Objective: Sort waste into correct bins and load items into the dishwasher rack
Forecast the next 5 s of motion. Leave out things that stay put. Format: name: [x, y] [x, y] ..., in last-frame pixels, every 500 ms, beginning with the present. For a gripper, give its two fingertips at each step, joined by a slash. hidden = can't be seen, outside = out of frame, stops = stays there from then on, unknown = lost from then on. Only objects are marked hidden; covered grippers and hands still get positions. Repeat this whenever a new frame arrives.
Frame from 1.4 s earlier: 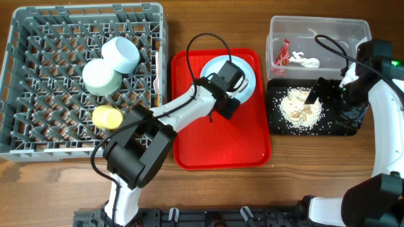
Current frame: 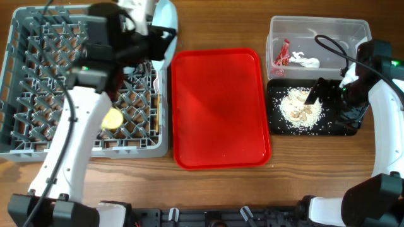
light blue plate: [164, 34] [161, 44] [158, 54] [157, 58] stops
robot's left gripper: [176, 33]/[176, 33] [163, 40]/[166, 39] [120, 64]/[146, 53] [107, 106]/[137, 93] [106, 119]/[140, 114] [106, 120]/[140, 115] [107, 120]/[140, 115] [107, 120]/[140, 115] [107, 120]/[140, 115] [103, 124]/[138, 121] [111, 116]/[143, 119]
robot's right gripper: [306, 103]/[336, 121] [306, 103]/[336, 121] [295, 94]/[325, 107] [258, 83]/[288, 88] [286, 112]/[321, 113] [286, 111]/[321, 114] [300, 111]/[339, 109] [288, 116]/[323, 113] stops

